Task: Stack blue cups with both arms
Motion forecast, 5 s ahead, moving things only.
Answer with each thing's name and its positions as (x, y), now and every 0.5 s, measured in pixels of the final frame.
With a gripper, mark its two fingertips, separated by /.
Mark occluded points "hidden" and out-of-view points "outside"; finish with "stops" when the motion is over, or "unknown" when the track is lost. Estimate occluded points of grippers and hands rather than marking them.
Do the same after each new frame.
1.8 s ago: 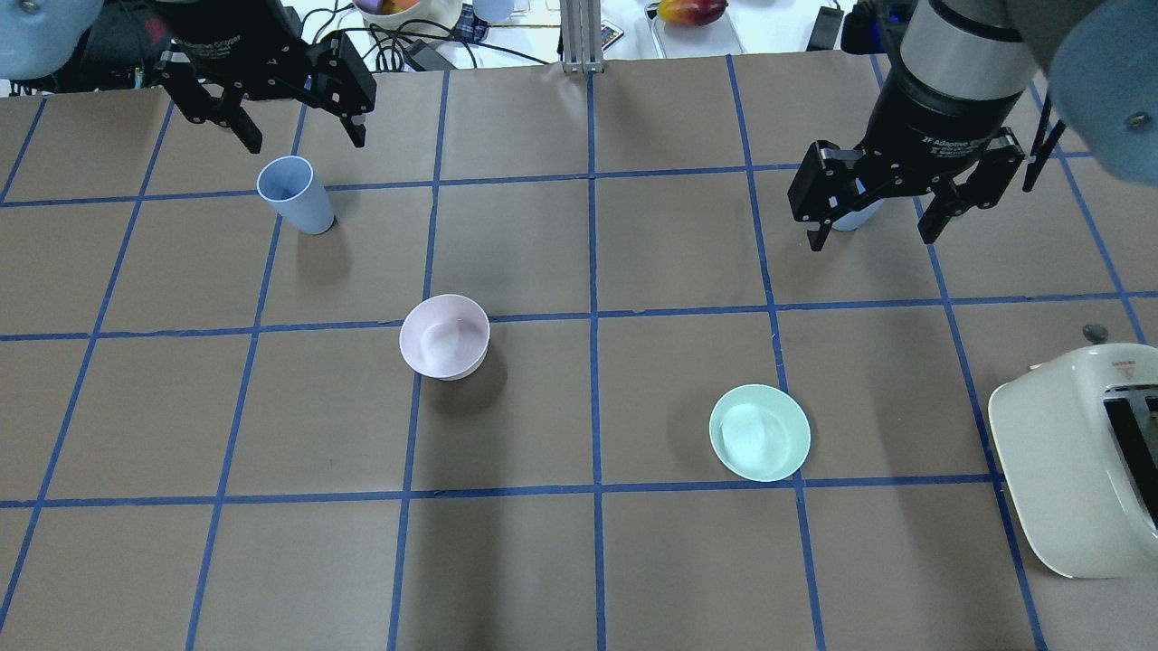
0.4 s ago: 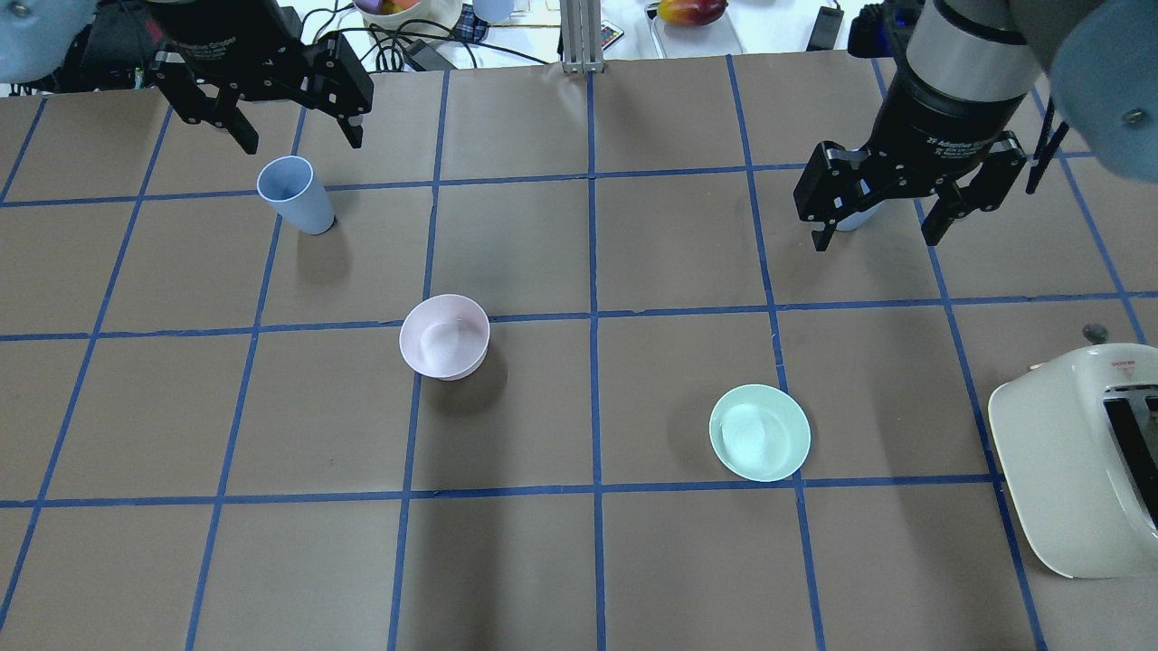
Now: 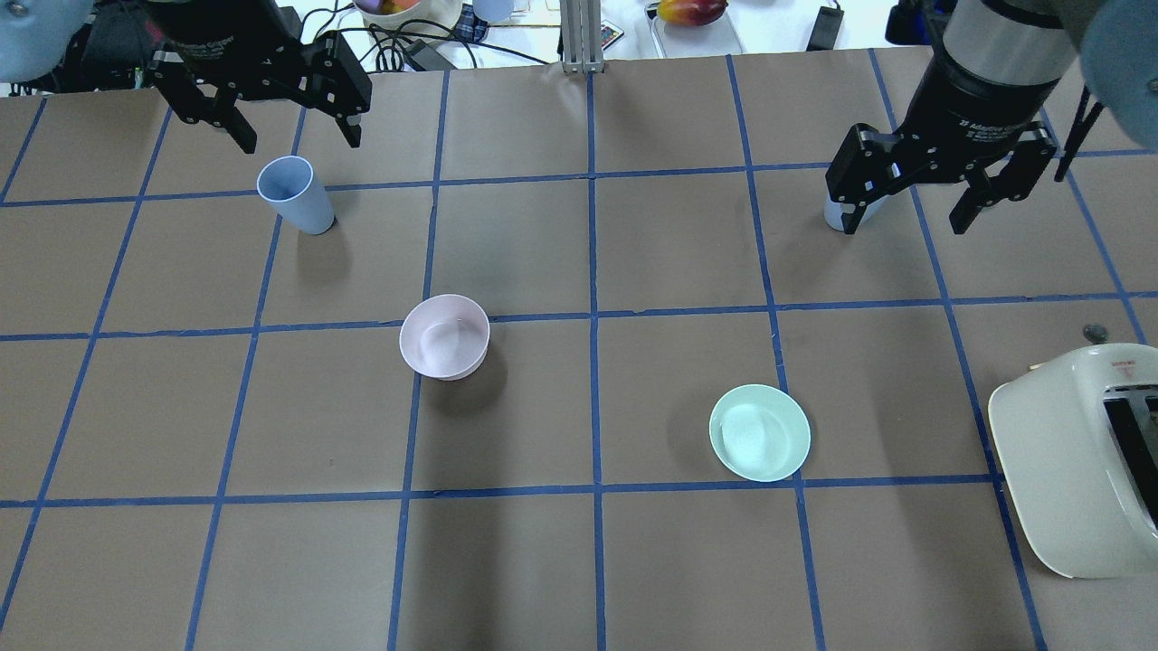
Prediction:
blue cup: (297, 193) (297, 193) (297, 193) (297, 193) (296, 193) (321, 191) (408, 182) (495, 173) (562, 177) (590, 181) (600, 178)
blue cup: (859, 190) (859, 190) (859, 190) (859, 190) (859, 190) (860, 191) (863, 194) (866, 197) (871, 183) (864, 171) (833, 160)
robot's left gripper: (259, 147)/(354, 140) (286, 139)/(369, 133) (282, 157)/(351, 153) (283, 174)/(346, 172) (303, 187)/(336, 187) (318, 174)/(321, 174) (391, 146)/(394, 146) (514, 148)/(516, 147) (592, 156)/(594, 155) (605, 165)/(609, 163) (568, 136)/(606, 121)
robot's right gripper: (848, 228)/(947, 228) (858, 207)/(952, 206) (866, 149)/(946, 139) (881, 130)/(950, 116) (876, 167)/(938, 153) (865, 192)/(924, 181) (867, 201)/(910, 193) (889, 197)/(892, 196) (894, 181)/(897, 180) (889, 170)/(892, 170) (852, 158)/(856, 158)

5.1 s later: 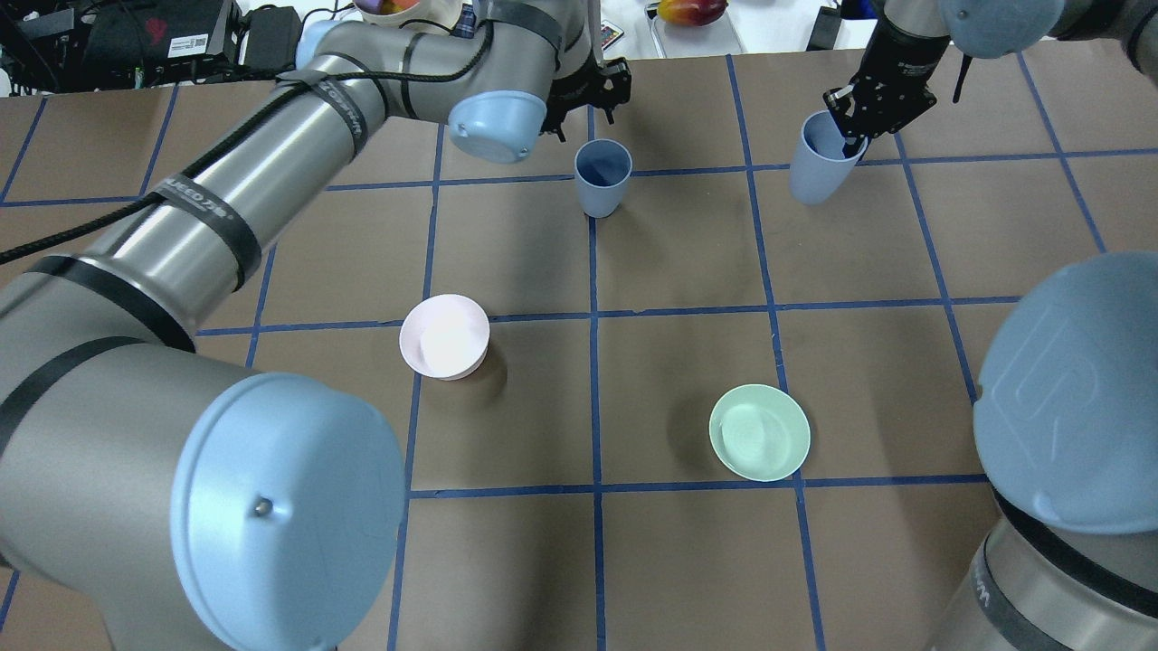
blue cup: (825, 157) (742, 139) (654, 144) (617, 131) (609, 122) (606, 127) (603, 128) (599, 129) (599, 153) stops
robot's left gripper: (549, 120)/(598, 99) (449, 96)/(520, 71) (308, 158)/(401, 140) (262, 220)/(360, 200) (269, 222)/(362, 206) (267, 204)/(360, 189) (265, 195)/(358, 180) stops
robot's right gripper: (841, 153)/(844, 153) (763, 140)/(767, 140) (684, 151)/(687, 151) (645, 138)/(649, 139) (637, 126)/(640, 126) (635, 133)/(638, 134) (630, 136)/(633, 137) (627, 132)/(631, 133) (609, 123)/(655, 134) (637, 98)/(710, 105) (728, 113)/(811, 111)

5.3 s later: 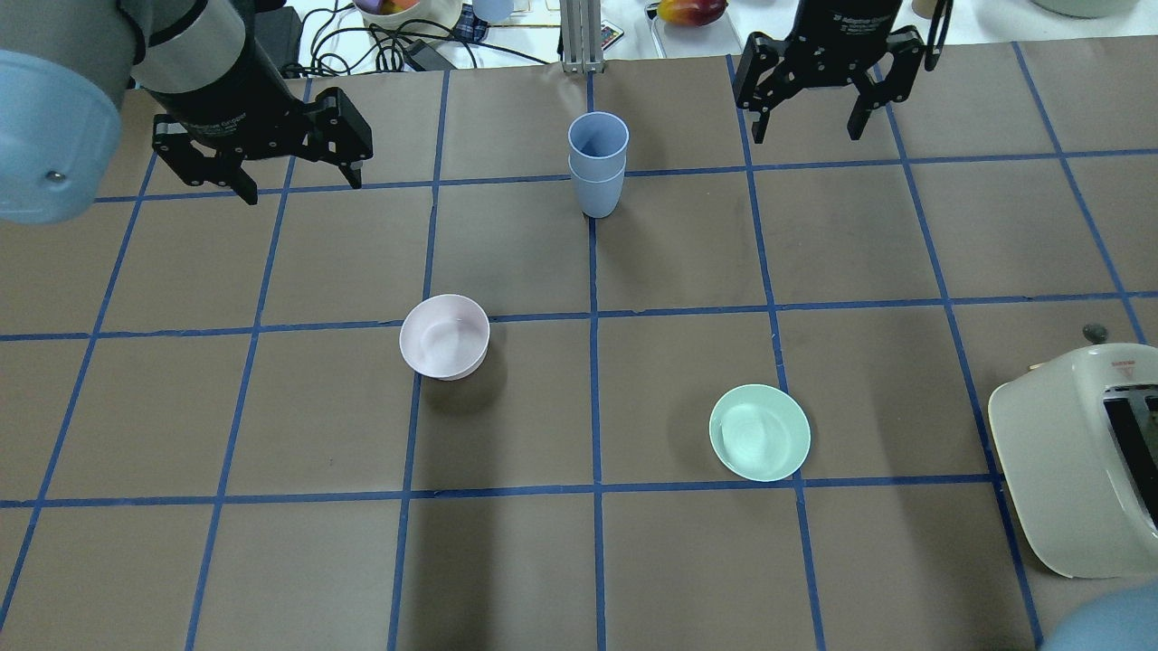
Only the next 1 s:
robot's right gripper: (760, 139)/(847, 136) (784, 183)/(878, 181) (786, 213)/(882, 213)

